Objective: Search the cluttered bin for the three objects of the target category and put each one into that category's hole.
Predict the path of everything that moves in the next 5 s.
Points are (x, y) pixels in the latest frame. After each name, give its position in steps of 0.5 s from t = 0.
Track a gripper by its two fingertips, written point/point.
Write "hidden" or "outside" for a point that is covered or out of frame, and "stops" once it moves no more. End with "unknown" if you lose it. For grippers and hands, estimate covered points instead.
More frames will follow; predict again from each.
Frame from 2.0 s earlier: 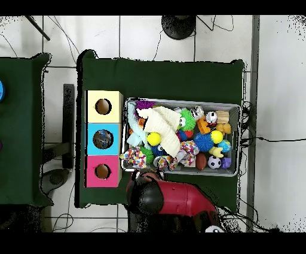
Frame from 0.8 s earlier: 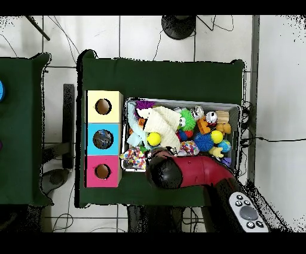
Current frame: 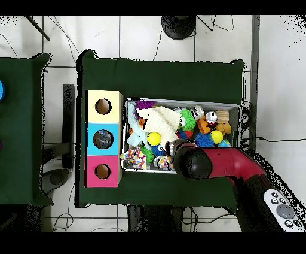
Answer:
gripper: (172, 142)/(181, 140) (175, 143)/(184, 140) (181, 137)/(190, 134) (189, 132)/(198, 130) (199, 129)/(207, 126) (205, 124)/(213, 120) (205, 123)/(214, 119) (206, 124)/(215, 120) (214, 136)/(221, 132) (210, 147)/(216, 142) (207, 151)/(213, 146)

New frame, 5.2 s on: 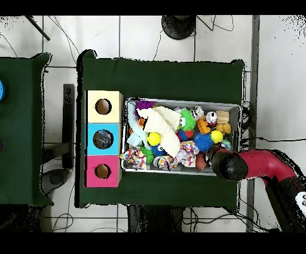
gripper: (206, 151)/(213, 146) (210, 150)/(216, 144) (213, 149)/(219, 143) (210, 151)/(216, 145) (212, 155)/(218, 149) (213, 155)/(219, 149) (213, 153)/(219, 147) (212, 149)/(218, 143) (213, 145)/(219, 139) (214, 145)/(220, 138) (216, 146)/(219, 142)

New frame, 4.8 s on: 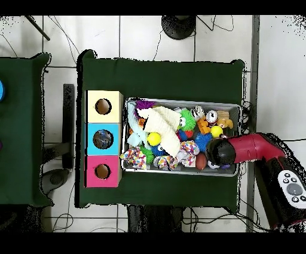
blue spiky ball: (205, 142) (206, 143) (208, 144) (208, 148) (197, 147) (178, 143) (164, 146) (149, 152) (137, 157) hidden (127, 166)
yellow smiley ball: (217, 132) (217, 132) (217, 132) (216, 133) (214, 134) (212, 138) (208, 141) (205, 142) stops
gripper: (215, 145)/(219, 141) (218, 148)/(218, 148) (220, 149)/(220, 149) (221, 153)/(222, 152) (201, 149)/(201, 149) (177, 149)/(177, 149) (166, 151)/(167, 151) (155, 155)/(155, 154) (140, 164)/(140, 163) (128, 172)/(128, 171) (110, 175)/(110, 175)

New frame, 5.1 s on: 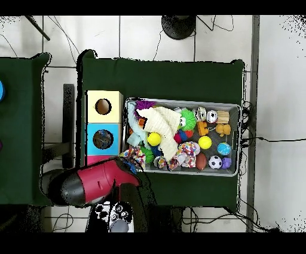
blue spiky ball: (127, 166) (124, 169) (123, 164) (125, 163) (125, 162) (126, 162) (126, 162) (129, 162) (133, 161) hidden hidden
gripper: (110, 175)/(110, 175) (99, 171)/(99, 171) (102, 166)/(102, 165) (105, 159)/(105, 159) (107, 159)/(107, 159) (107, 158)/(107, 158) (106, 158)/(107, 158) (102, 163)/(110, 159) (105, 166)/(114, 162) (114, 160)/(124, 157) (134, 149)/(143, 146)

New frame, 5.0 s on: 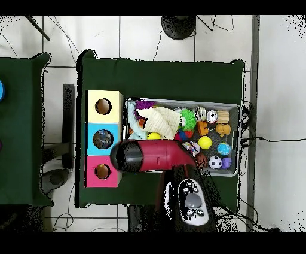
cream cloth: (162, 127) (162, 127) (162, 127) (162, 127) (162, 127) (162, 127) (161, 126) (161, 126) (167, 125) (183, 126) (193, 127)
yellow tennis ball: (154, 139) hidden hidden hidden (154, 139) hidden hidden hidden (154, 136) (158, 129) (158, 129)
small orange plush toy: (142, 123) (142, 123) (142, 123) (142, 123) (142, 123) (142, 123) (142, 121) (142, 120) (147, 118) (170, 115) (180, 117)
gripper: (135, 148)/(145, 145) (147, 142)/(156, 140) (151, 138)/(161, 135) (151, 132)/(160, 128) (157, 135)/(165, 130) (154, 135)/(162, 130) (154, 130)/(158, 127) (157, 128)/(157, 127) (164, 127)/(164, 127) (188, 127)/(188, 127) (199, 130)/(199, 130)

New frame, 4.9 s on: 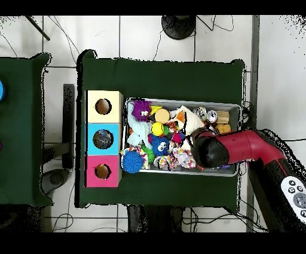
cream cloth: (193, 127) (192, 127) (193, 127) (198, 128) (207, 129) (210, 132) stops
yellow smiley ball: hidden hidden hidden hidden (205, 143) (207, 146) (207, 149) hidden (208, 150) hidden hidden
small orange plush toy: (181, 116) (179, 117) (182, 118) (189, 121) (198, 125) (199, 136) (197, 139) hidden hidden hidden hidden
gripper: (198, 129)/(198, 129) (196, 129)/(197, 129) (201, 131)/(201, 131) (208, 131)/(208, 131) (218, 133)/(218, 133) (220, 141)/(226, 134) (210, 144)/(217, 138) (195, 141)/(201, 133) (167, 134)/(172, 125) (164, 139)/(169, 131) (176, 141)/(181, 134)

